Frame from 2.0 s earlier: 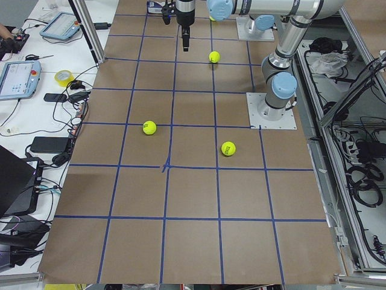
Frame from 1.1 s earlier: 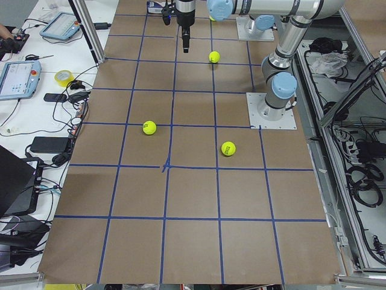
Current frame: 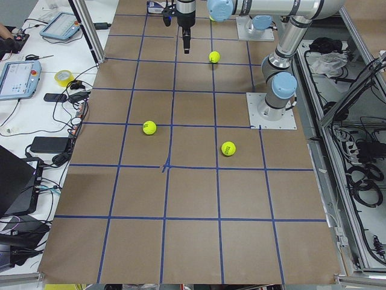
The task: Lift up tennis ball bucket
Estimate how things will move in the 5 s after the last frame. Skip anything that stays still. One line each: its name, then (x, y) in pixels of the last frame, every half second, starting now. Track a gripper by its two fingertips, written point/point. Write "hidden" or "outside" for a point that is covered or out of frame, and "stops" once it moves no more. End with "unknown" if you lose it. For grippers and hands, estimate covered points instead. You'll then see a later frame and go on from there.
robot's right gripper: outside outside (159, 1)/outside (157, 11)/(159, 4) (159, 15)/(161, 8) (160, 16)/(162, 9) (161, 17)/(162, 10) (161, 16)/(162, 10) (161, 15)/(162, 11) (159, 11)/(160, 7) (158, 15)/(157, 10)

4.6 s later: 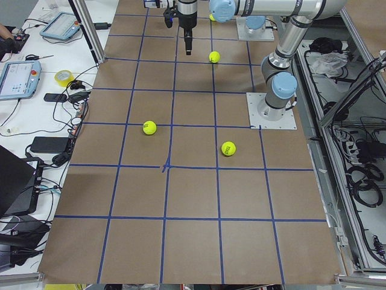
white and blue tennis ball can: (156, 2) (154, 12) (153, 22) (154, 34) (159, 47) (164, 61) (167, 63) (169, 65) (171, 67) stops
robot's left gripper: (189, 56)/(188, 43) (188, 56)/(187, 44) (188, 56)/(186, 44) (188, 56)/(187, 44) (186, 61)/(186, 48) stops
robot's right gripper: (159, 11)/(159, 6) (158, 17)/(156, 13) (159, 29)/(154, 25) (160, 39)/(152, 36) (162, 55)/(153, 52) (169, 68)/(159, 67) (172, 71)/(161, 70) (175, 73)/(164, 72) (176, 73)/(165, 72) stops

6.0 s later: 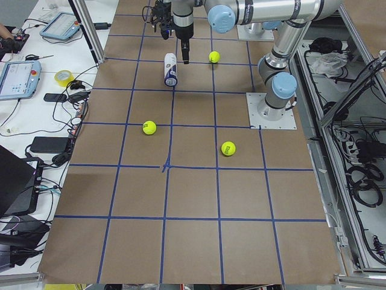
white and blue tennis ball can: (171, 69) (171, 69) (171, 69) (171, 69) (171, 69) (171, 69) (171, 69) (170, 69) (168, 67) (165, 66) (160, 66)
robot's left gripper: (187, 64)/(186, 51) (183, 70)/(182, 55) (178, 73)/(178, 58) (174, 79)/(174, 64) (171, 81)/(171, 66) (172, 83)/(172, 68) (172, 81)/(172, 66) (173, 79)/(173, 66) (172, 73)/(172, 71) (164, 64)/(164, 64) (161, 60)/(161, 60)
robot's right gripper: (171, 37)/(157, 34) (174, 12)/(162, 7) outside outside outside stops

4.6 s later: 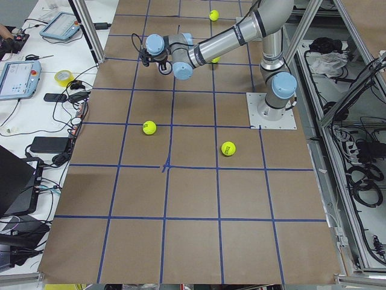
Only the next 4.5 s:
white and blue tennis ball can: (165, 65) (159, 66) stops
robot's left gripper: (163, 62)/(163, 62) (159, 58)/(159, 58) (158, 55)/(158, 55) (158, 55)/(158, 55) (161, 57)/(161, 57) (161, 57)/(162, 52) (161, 54)/(164, 42) (161, 47)/(164, 36) (163, 53)/(164, 41) (171, 56)/(172, 43)

